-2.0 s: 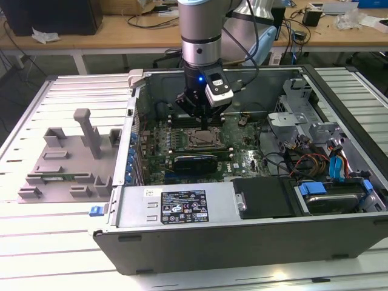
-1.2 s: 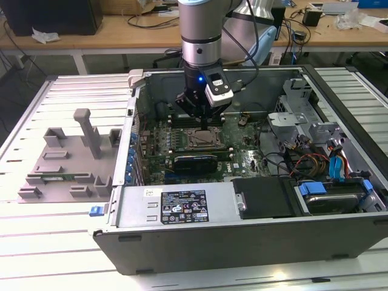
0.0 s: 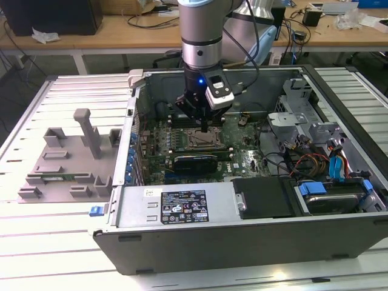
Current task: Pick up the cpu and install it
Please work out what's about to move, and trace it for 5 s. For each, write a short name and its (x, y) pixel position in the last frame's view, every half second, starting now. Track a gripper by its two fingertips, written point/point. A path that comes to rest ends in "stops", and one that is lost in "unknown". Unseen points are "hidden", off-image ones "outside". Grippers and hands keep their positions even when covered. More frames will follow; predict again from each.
gripper: (205, 131)/(205, 131) (205, 132)/(205, 132) (205, 133)/(205, 133) (206, 134)/(205, 134) (206, 136)/(206, 136) (206, 139)/(206, 139) (206, 140)/(206, 140) (204, 141)/(204, 141) (203, 143)/(203, 143) stops

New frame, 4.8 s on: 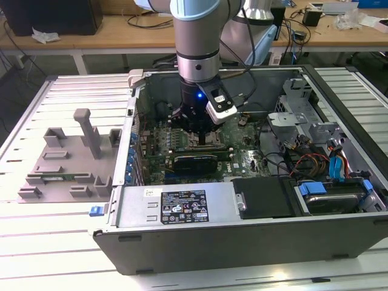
gripper: (202, 143)/(202, 143) (202, 144)/(202, 144) (201, 144)/(201, 144) (201, 145)/(201, 145) (201, 145)/(200, 145) (200, 145)/(200, 145) (198, 146)/(197, 146) (195, 146)/(195, 146) stops

